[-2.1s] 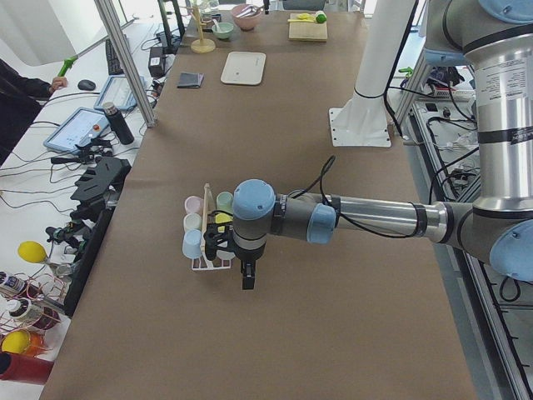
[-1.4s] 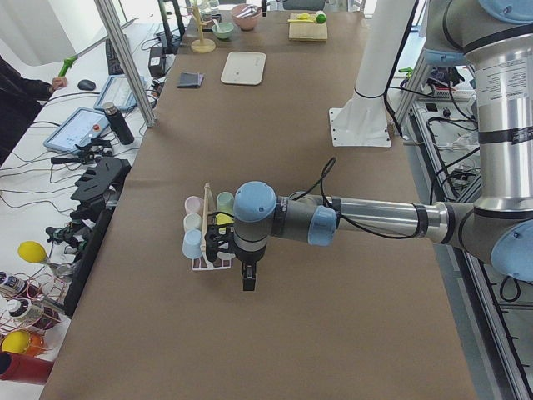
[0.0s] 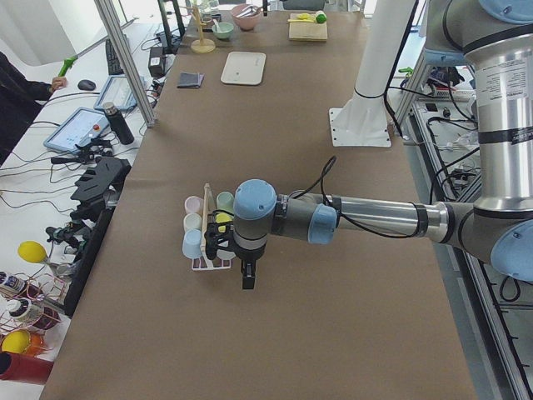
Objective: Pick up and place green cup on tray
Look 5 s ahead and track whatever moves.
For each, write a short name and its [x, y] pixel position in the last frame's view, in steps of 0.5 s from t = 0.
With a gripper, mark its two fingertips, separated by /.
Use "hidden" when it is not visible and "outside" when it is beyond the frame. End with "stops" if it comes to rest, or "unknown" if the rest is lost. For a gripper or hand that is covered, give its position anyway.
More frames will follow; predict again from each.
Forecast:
robot's left gripper: [247, 284]/[247, 254] [246, 283]/[247, 253] [247, 282]/[247, 252] [248, 282]/[248, 253] [247, 278]/[248, 249] [249, 255]/[250, 227] [263, 213]/[269, 190] [277, 197]/[290, 180] [267, 174]/[290, 169] [269, 148]/[294, 152] [264, 145]/[287, 153]
robot's right gripper: [266, 16]/[265, 7] [261, 15]/[261, 7] [254, 16]/[254, 9] [245, 22]/[247, 16] [240, 38]/[243, 33] [238, 48]/[241, 43] [241, 52]/[244, 48] [247, 53]/[249, 50] [247, 55]/[248, 53] stops

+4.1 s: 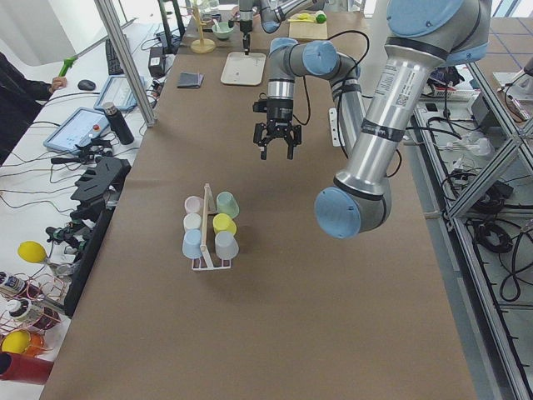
cream rectangular tray: [243, 68] [243, 69] [242, 70] [239, 71] [235, 72] [238, 86] [244, 109] [246, 119] [246, 122] stops
robot's left gripper: [265, 162]/[289, 161] [269, 146]/[294, 152] [264, 146]/[286, 154] [261, 149]/[282, 160] [261, 153]/[280, 166] [258, 158]/[275, 172] [249, 164]/[265, 178] [239, 167]/[253, 184] [238, 169]/[251, 186] [240, 161]/[252, 178] [240, 169]/[252, 185]
robot's right gripper: [247, 55]/[248, 53] [248, 56]/[249, 54] [249, 56]/[249, 55] [248, 55]/[248, 55] [241, 54]/[241, 54] [240, 67]/[240, 67] [245, 91]/[245, 91] [246, 102]/[246, 102] [246, 105]/[246, 104] [246, 104]/[246, 102] [236, 81]/[238, 74]

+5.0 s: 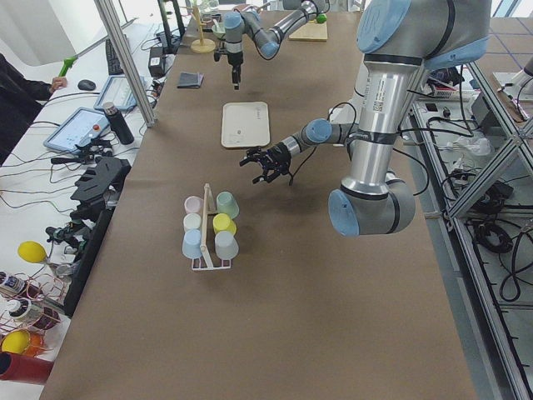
robot's left gripper: [240, 168]/[252, 184] [240, 180]/[252, 196] [239, 189]/[253, 204] [235, 194]/[249, 209] [231, 198]/[245, 213] [225, 198]/[240, 213] [220, 201]/[235, 215] [219, 201]/[233, 215] [217, 200]/[232, 214] [216, 202]/[227, 213] [216, 203]/[227, 214]
robot's right gripper: [236, 85]/[238, 78] [238, 39]/[239, 31] [256, 14]/[257, 7] [263, 6]/outside [262, 6]/outside [259, 8]/[262, 0] [260, 9]/[262, 1] [260, 9]/[262, 1] [260, 9]/[262, 1] [258, 10]/[261, 3] [262, 3]/outside

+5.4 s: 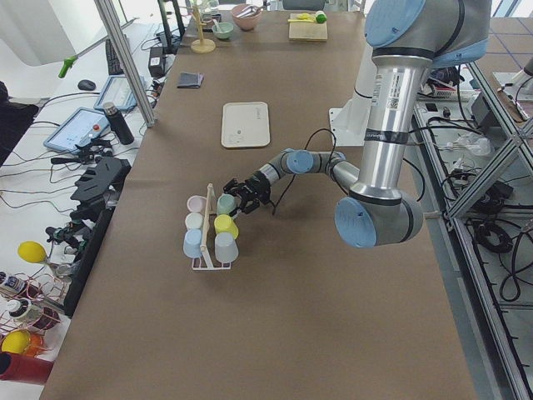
pale green cup: [227, 205] [227, 202] [227, 199] [227, 196] [227, 191] [227, 186] [230, 180] [236, 171] [242, 162] [253, 139] [262, 121]
robot's left gripper: [218, 204]/[229, 215] [219, 201]/[230, 212] [218, 196]/[228, 207] [219, 193]/[229, 205] [220, 190]/[230, 203] [219, 183]/[228, 197] [220, 171]/[227, 186] [223, 159]/[231, 175] [232, 154]/[240, 170] [247, 134]/[255, 148] [257, 103]/[266, 114]
robot's right gripper: [265, 5]/outside [269, 7]/outside [270, 6]/outside [273, 7]/outside stops

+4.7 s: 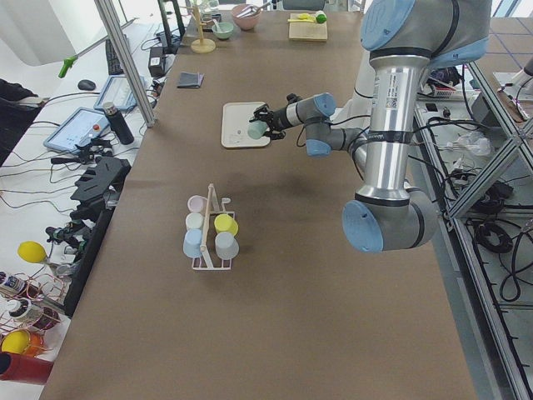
pale green cup: [257, 129] [265, 116] [273, 103] [274, 97] [268, 97] [262, 97] [256, 98] [250, 102] [244, 106] [241, 108] [241, 110]
robot's left gripper: [251, 121]/[259, 134] [261, 98]/[271, 108] [269, 95]/[280, 99] [271, 101]/[283, 102] [271, 104]/[283, 104] [262, 99]/[274, 99] [241, 98]/[253, 97] [235, 101]/[247, 101] [235, 106]/[246, 105] [235, 109]/[246, 108] [235, 111]/[246, 109]

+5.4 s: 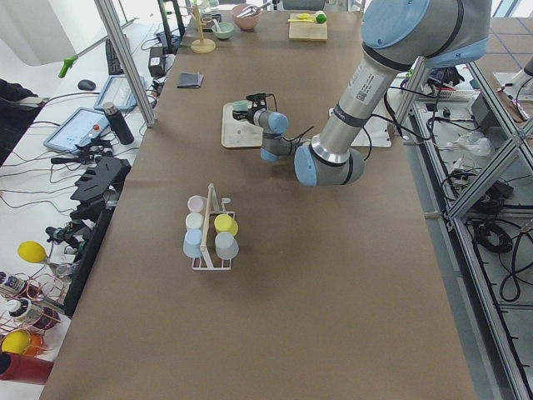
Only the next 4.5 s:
robot's left gripper: [234, 112]/[246, 110] [235, 110]/[247, 108] [236, 109]/[249, 106] [236, 109]/[249, 106] [235, 107]/[251, 104] [229, 86]/[245, 81] [210, 62]/[226, 58] [194, 56]/[211, 53] [187, 83]/[204, 76] [196, 121]/[212, 107]

